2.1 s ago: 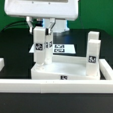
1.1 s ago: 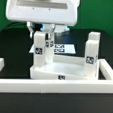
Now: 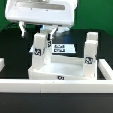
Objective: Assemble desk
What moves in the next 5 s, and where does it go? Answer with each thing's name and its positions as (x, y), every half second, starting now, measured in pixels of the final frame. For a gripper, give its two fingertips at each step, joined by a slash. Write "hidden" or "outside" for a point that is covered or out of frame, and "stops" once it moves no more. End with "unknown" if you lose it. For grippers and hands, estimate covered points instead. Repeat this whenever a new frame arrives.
white desk leg: (39, 51) (39, 51) (39, 51) (39, 51) (39, 51) (38, 51) (36, 51) (36, 51) (37, 52) (39, 52) (39, 52)
white desk top with attached legs: (67, 63) (67, 63) (67, 63) (67, 63) (67, 63) (67, 63) (67, 63) (67, 63) (69, 64) stops
gripper: (29, 38)/(46, 40) (25, 33)/(47, 35) (24, 33)/(46, 35) (27, 36)/(50, 37) (26, 39)/(48, 40) (32, 40)/(41, 40) (32, 40)/(41, 40) (33, 39)/(38, 41) (36, 40)/(36, 42) (35, 39)/(39, 44) (31, 40)/(43, 44)

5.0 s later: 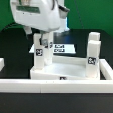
white desk leg: (39, 52) (39, 52) (39, 52) (39, 52) (40, 52) (41, 53) (44, 53) (44, 53) stops
white desk top with attached legs: (69, 64) (69, 64) (69, 64) (69, 64) (70, 64) (70, 63) (73, 62) stops
gripper: (31, 40)/(43, 44) (29, 41)/(49, 43) (29, 42)/(50, 42) (34, 42)/(44, 42) (35, 42)/(45, 43) (37, 42)/(44, 44) (42, 42)/(44, 45) (42, 43)/(43, 45) (38, 43)/(48, 48) (34, 43)/(52, 47) (36, 45)/(59, 46)

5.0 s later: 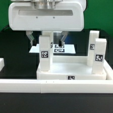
white desk leg: (45, 53) (46, 54) (46, 54) (46, 54) (46, 54) (47, 54) stops
gripper: (36, 45)/(59, 46) (37, 46)/(56, 45) (41, 46)/(51, 45) (41, 46)/(50, 46) (44, 46)/(48, 48) (44, 45)/(48, 48) (38, 46)/(53, 50) (38, 47)/(59, 49) (37, 46)/(60, 45) (38, 47)/(56, 45) (42, 46)/(52, 46)

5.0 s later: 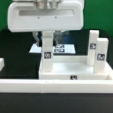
gripper: (42, 46)/(52, 46) (42, 46)/(51, 47) (44, 46)/(49, 48) (42, 45)/(53, 49) (39, 44)/(61, 47) (37, 46)/(60, 46) (41, 47)/(58, 46) (44, 46)/(53, 46) (43, 45)/(53, 47) (44, 46)/(50, 48) (42, 45)/(51, 50)

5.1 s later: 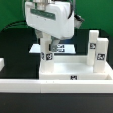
gripper: (41, 44)/(53, 50) (38, 45)/(58, 50) (38, 47)/(61, 49) (38, 48)/(60, 48) (41, 48)/(55, 48) (42, 48)/(52, 48) (44, 48)/(52, 49) (45, 47)/(49, 50) (41, 45)/(54, 51) (39, 45)/(60, 48) (38, 46)/(61, 47)

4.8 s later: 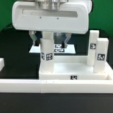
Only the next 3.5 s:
white desk leg: (47, 56) (47, 56) (47, 56) (45, 55) (43, 54) (42, 55) (42, 56) (42, 56)
white desk top with attached legs: (75, 62) (75, 62) (74, 63) (73, 63) (72, 63) stops
gripper: (39, 46)/(62, 47) (38, 47)/(60, 46) (39, 47)/(56, 46) (42, 47)/(52, 46) (38, 45)/(48, 46) (35, 44)/(44, 47) (34, 33)/(52, 37) (35, 26)/(54, 29)

